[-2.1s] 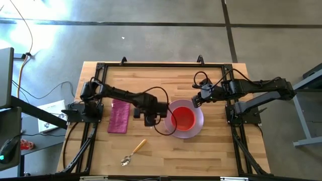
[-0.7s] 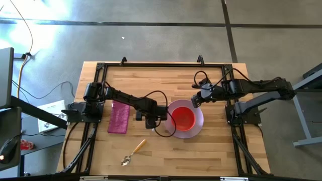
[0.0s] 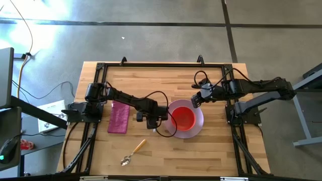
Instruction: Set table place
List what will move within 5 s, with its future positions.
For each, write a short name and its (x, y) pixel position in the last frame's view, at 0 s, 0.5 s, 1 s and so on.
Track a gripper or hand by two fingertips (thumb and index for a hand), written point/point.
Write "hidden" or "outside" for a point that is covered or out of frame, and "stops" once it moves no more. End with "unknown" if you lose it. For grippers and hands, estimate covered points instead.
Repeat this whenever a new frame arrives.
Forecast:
robot's left gripper: (155, 120)/(155, 120) (156, 120)/(155, 120) (155, 119)/(154, 119) (156, 106)/(156, 107) (144, 118)/(144, 119) (131, 139)/(132, 140) (129, 141)/(131, 149) (132, 148)/(135, 154) (129, 149)/(133, 156) stops
robot's right gripper: (194, 97)/(194, 97) (194, 97)/(194, 97) (194, 98)/(194, 98) (193, 97)/(193, 97) (193, 96)/(193, 96) (190, 93)/(190, 93) stops

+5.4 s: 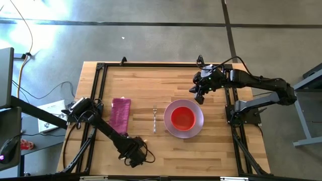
spoon with wooden handle: (134, 153) (142, 122) (149, 92) (153, 74) (154, 73) (154, 72) (155, 72) (160, 78) (171, 92) (182, 107) (185, 114)
robot's left gripper: (132, 150)/(133, 151) (139, 134)/(139, 134) (147, 90)/(147, 90) (149, 73)/(149, 73) (150, 72)/(150, 72) (150, 72)/(150, 72) (150, 73)/(150, 73) (156, 68)/(157, 75) (145, 66)/(147, 74) stops
robot's right gripper: (190, 91)/(190, 91) (189, 90)/(189, 90) (179, 80)/(179, 80) (175, 72)/(176, 69) (164, 76)/(165, 71) (163, 71)/(163, 66) (163, 68)/(163, 68) (166, 68)/(166, 68) (204, 72)/(204, 72) (190, 98)/(190, 98) (189, 107)/(189, 107)

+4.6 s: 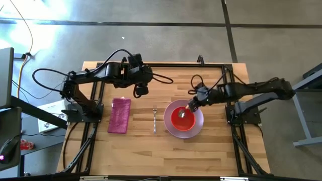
spoon with wooden handle: (185, 110) (185, 115) (184, 117) (184, 116) (185, 116) (185, 116) (185, 118) (186, 117) stops
robot's left gripper: (146, 67)/(147, 75) (146, 67)/(148, 75) (147, 67)/(148, 75) (147, 67)/(148, 75) (147, 67)/(148, 75) (147, 67)/(148, 76) (147, 67)/(148, 76) (146, 67)/(148, 76) (140, 75)/(140, 76) (142, 88)/(142, 88) (136, 93)/(136, 93)
robot's right gripper: (190, 101)/(190, 101) (189, 108)/(189, 108) (188, 109)/(190, 108) (192, 109)/(195, 108) (194, 108)/(196, 107) (194, 107)/(196, 106) (193, 107)/(198, 104) (195, 98)/(200, 95) (222, 73)/(222, 73) (237, 73)/(237, 73) (227, 82)/(227, 82)

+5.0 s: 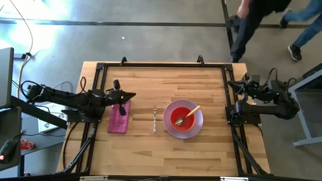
hand on the right: (247, 16)/(243, 18) (275, 54)/(271, 57) (277, 86)/(272, 87) outside outside outside outside outside outside outside outside
robot's left gripper: (136, 93)/(136, 93) (132, 97)/(132, 97) (132, 98)/(132, 98) (132, 101)/(132, 101) (132, 100)/(132, 100) (125, 97)/(125, 97) stops
robot's right gripper: (227, 82)/(227, 82) (211, 89)/(211, 89) (205, 95)/(205, 95) (205, 96)/(205, 96) (204, 97)/(204, 97) (207, 96)/(207, 96) (203, 97)/(203, 97) stops

